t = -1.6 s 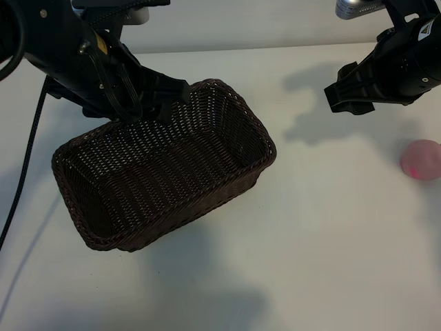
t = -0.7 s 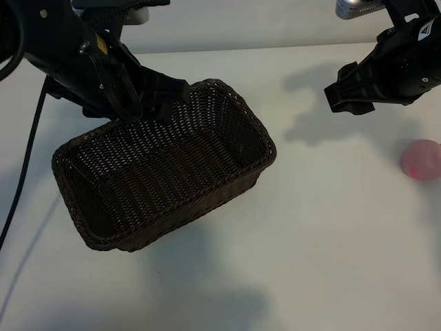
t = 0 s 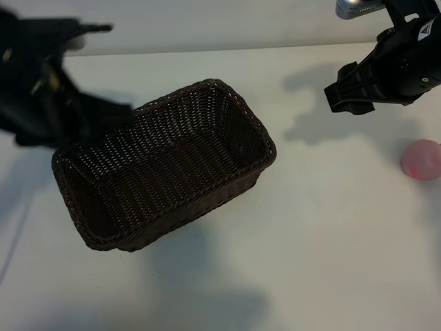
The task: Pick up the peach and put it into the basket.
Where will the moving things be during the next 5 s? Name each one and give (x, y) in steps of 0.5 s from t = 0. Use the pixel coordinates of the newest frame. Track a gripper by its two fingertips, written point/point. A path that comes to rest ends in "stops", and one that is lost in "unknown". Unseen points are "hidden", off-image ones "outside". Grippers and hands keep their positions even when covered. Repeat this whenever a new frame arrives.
dark brown wicker basket: (164, 165) (164, 165) (164, 165) (164, 165) (166, 167) (174, 173) (182, 172) (192, 167) (197, 141) (199, 111) (235, 105)
left gripper: (22, 143)/(98, 145) (19, 176)/(88, 164) (20, 205)/(83, 182) (43, 214)/(107, 192) (56, 216)/(101, 199) (65, 212)/(88, 204) (69, 202)/(88, 196) (73, 187)/(92, 181) (78, 156)/(96, 151) (84, 121)/(102, 117) (125, 114)/(141, 110)

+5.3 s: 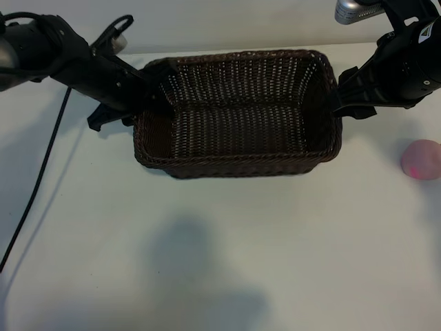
dark brown wicker basket: (238, 114) (238, 122) (238, 123) (239, 124) (240, 125) stops
left gripper: (132, 123)/(148, 119) (134, 127)/(149, 123) (134, 127)/(151, 122) (134, 123)/(157, 114) (135, 120)/(163, 107) (136, 116)/(169, 99) (74, 81)/(113, 70) (9, 45)/(53, 40) outside outside outside

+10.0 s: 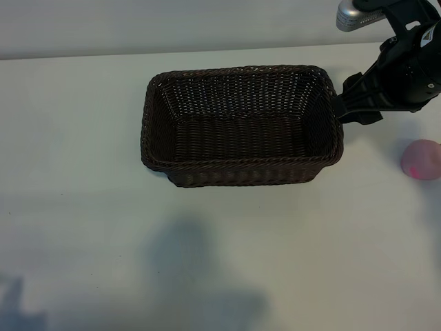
pink peach: (422, 160) (422, 160) (422, 160) (422, 160) (422, 160) (422, 160) (430, 148) (437, 136) (440, 107) hidden hidden
right gripper: (365, 123)/(346, 82) (366, 124)/(348, 83) (395, 121)/(396, 94) (422, 119)/(440, 104) (417, 137)/(440, 123) (411, 152)/(440, 138) (425, 142)/(440, 127) (438, 131)/(440, 116) (440, 100)/(440, 87) outside outside

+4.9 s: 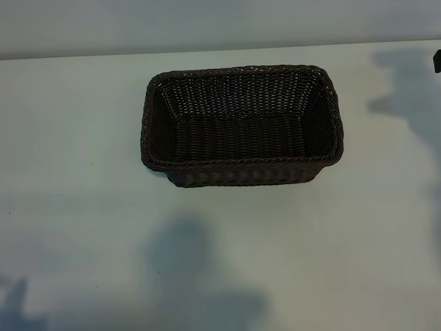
pink peach: hidden hidden hidden (336, 89) (296, 111) (271, 128) (267, 138) (260, 147) (256, 150) stops
right gripper: outside outside outside (338, 81)/(341, 67) (296, 105)/(300, 91) (270, 123)/(275, 109) (264, 133)/(271, 119) (250, 121)/(276, 105) (271, 70)/(308, 54) outside outside

